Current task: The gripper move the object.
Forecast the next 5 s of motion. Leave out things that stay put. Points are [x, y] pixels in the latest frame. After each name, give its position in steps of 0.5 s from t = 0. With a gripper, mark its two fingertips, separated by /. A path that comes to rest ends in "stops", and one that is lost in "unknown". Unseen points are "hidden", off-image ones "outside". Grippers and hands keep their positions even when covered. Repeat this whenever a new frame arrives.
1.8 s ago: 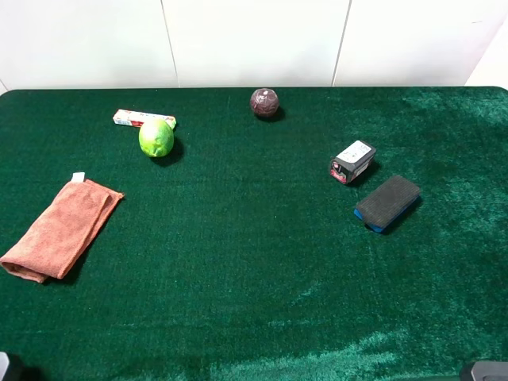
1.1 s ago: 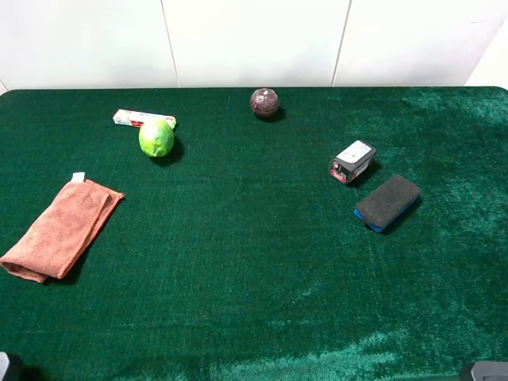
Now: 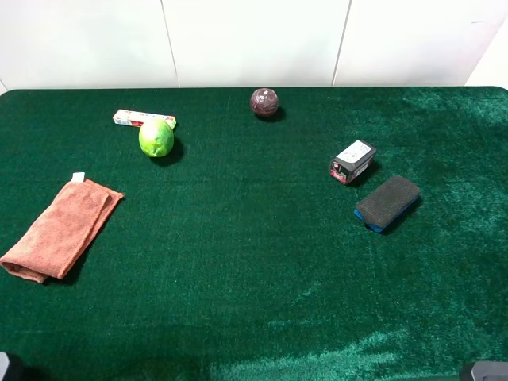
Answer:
folded orange cloth: [63, 229] [63, 229] [63, 229] [63, 229] [63, 229] [63, 229] [62, 229] [61, 229] [56, 229] [56, 229] [50, 220]
black robot gripper: outside outside [19, 197]/[0, 187] [37, 208]/[0, 199] [60, 220]/[0, 212] [75, 226]/[11, 219] [84, 230]/[25, 224] [78, 233]/[32, 227] [61, 230]/[50, 226] [61, 230]/[50, 226] [55, 221]/[43, 217]

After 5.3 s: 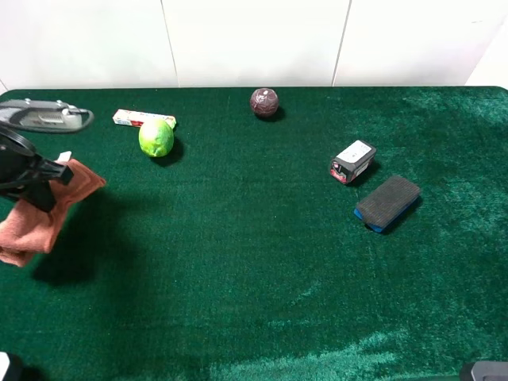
folded orange cloth: [44, 210] [37, 202] [29, 194] [79, 164] [128, 134] [177, 104] [185, 123] [191, 144] [192, 156] [193, 166] [193, 171]
black robot gripper: [48, 212]/[37, 208] [37, 207]/[24, 203] [25, 202]/[12, 198] [77, 170]/[65, 166] [129, 138]/[117, 133] [181, 106]/[170, 101] [189, 124]/[180, 119] [195, 145]/[187, 140] [195, 156]/[188, 150] [202, 163]/[178, 149] [208, 165]/[170, 143]

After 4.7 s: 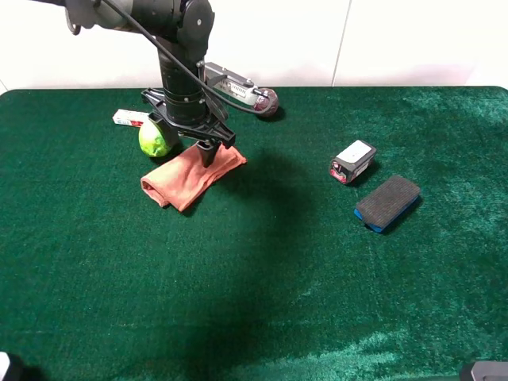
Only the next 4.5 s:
black robot gripper: [206, 167]/[172, 147] [208, 164]/[168, 141] [200, 134]/[154, 109] [177, 95]/[121, 69] [148, 45]/[81, 20] [56, 77]/[3, 47] outside outside outside outside

